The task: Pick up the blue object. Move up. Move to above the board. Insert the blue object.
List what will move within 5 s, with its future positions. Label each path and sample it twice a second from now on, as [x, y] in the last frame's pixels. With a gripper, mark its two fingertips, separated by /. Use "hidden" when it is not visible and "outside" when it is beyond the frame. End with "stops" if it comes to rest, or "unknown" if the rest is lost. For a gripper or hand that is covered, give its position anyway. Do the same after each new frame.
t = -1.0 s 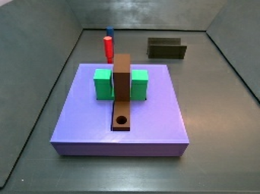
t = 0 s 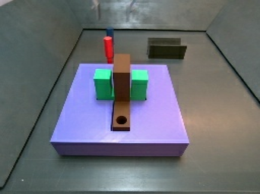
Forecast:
blue hexagonal peg: [110, 39] [110, 39] [110, 39] [110, 39] [107, 40] [108, 40] [108, 38] [107, 21] [105, 3] hidden hidden
gripper: [126, 20]/[99, 19] [123, 26]/[96, 25] [122, 32]/[96, 31] [120, 38]/[94, 36] [113, 38]/[101, 37] [113, 39]/[102, 38] [113, 38]/[102, 37] [113, 21]/[100, 21] outside outside outside

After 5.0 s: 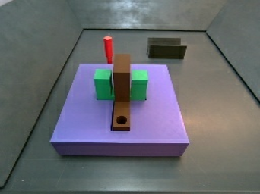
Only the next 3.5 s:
blue hexagonal peg: hidden hidden [121, 6] [124, 34] [123, 58] [121, 81] [120, 101] [125, 105]
gripper: outside outside outside [138, 25]/[109, 25] [147, 70]/[120, 69] [134, 91]/[109, 89] [132, 101]/[108, 99] [135, 108]/[112, 105]

